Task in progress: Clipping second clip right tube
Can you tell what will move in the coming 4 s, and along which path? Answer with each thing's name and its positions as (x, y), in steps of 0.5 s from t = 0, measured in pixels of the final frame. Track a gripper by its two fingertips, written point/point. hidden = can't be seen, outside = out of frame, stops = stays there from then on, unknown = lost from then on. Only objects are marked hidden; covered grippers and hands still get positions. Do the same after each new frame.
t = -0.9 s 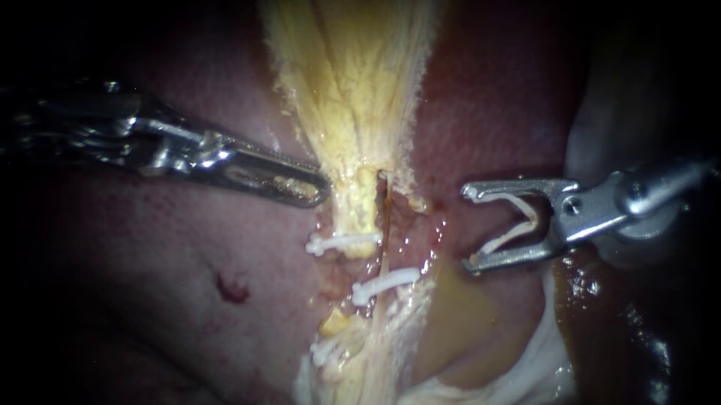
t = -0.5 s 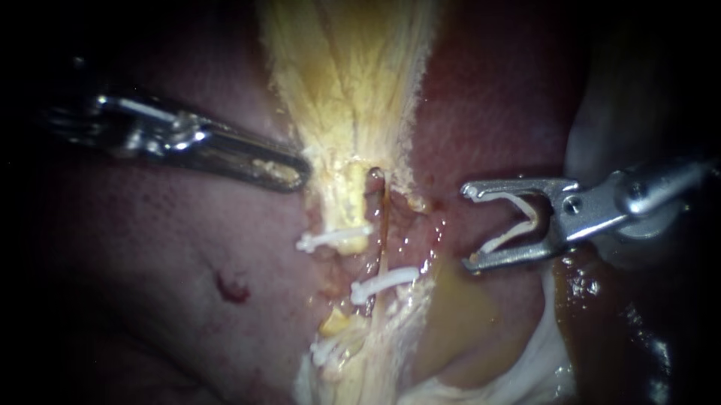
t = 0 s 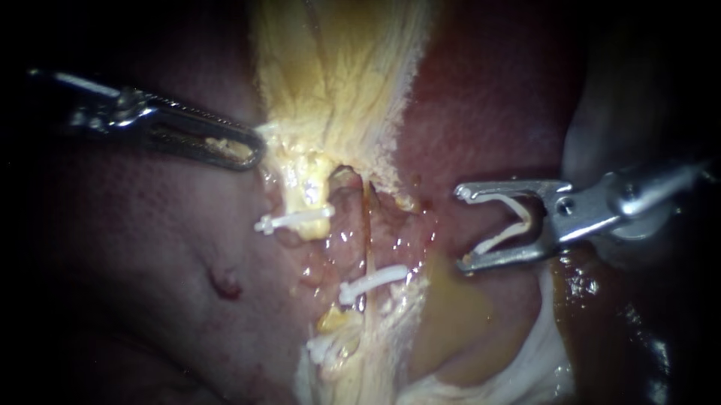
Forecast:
white surgical clip: (501, 224) (440, 256) (415, 251) (388, 260) (376, 280) (374, 302) (374, 308) (372, 296) (371, 285)
right gripper: (456, 191)/(458, 267) (403, 227)/(399, 295) (382, 225)/(377, 286) (352, 237)/(350, 295) (336, 258)/(340, 317) (327, 283)/(340, 346) (324, 292)/(340, 351) (326, 289)/(336, 326) (328, 287)/(332, 301)

